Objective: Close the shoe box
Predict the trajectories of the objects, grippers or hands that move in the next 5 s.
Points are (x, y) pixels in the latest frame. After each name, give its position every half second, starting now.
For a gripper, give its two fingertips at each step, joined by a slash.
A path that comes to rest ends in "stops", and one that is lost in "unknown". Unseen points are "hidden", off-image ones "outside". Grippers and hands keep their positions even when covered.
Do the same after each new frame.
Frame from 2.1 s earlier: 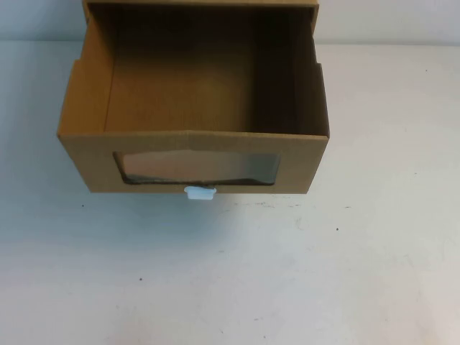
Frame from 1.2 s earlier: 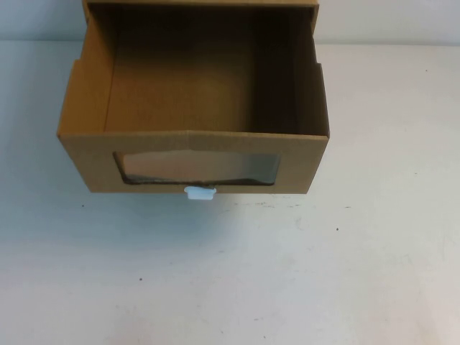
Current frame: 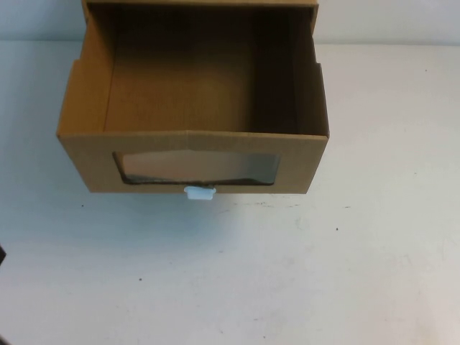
brown cardboard shoe box drawer: (195, 101) (195, 101) (195, 101) (195, 101) (195, 101) (195, 101) (195, 101) (195, 101) (195, 101) (196, 94) (198, 84)
left gripper: (4, 253)/(1, 262) (52, 25)/(29, 52) outside outside outside outside outside outside outside outside outside
right gripper: outside outside outside outside outside outside (432, 200)/(432, 212) (328, 187)/(333, 201) (211, 179)/(203, 209) (182, 145)/(168, 171) (183, 109)/(169, 128)

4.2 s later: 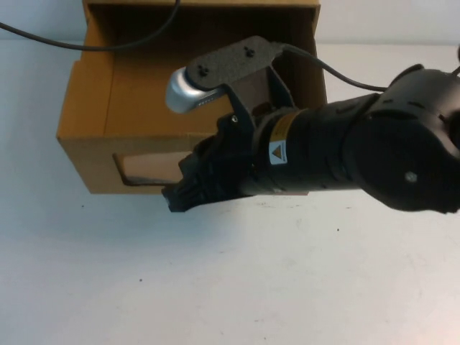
brown cardboard shoe box drawer: (195, 101) (197, 90) (199, 80) (202, 70) (203, 63) (202, 56) (203, 52) (203, 51) (202, 45) stops
right gripper: (182, 166)/(167, 196) (182, 130)/(168, 154) (183, 95)/(169, 112) (185, 63)/(173, 74) (188, 45)/(177, 55) (179, 39)/(166, 47) (186, 27)/(176, 33) (192, 21)/(183, 28) (210, 6)/(205, 14) (343, 15)/(344, 31) outside

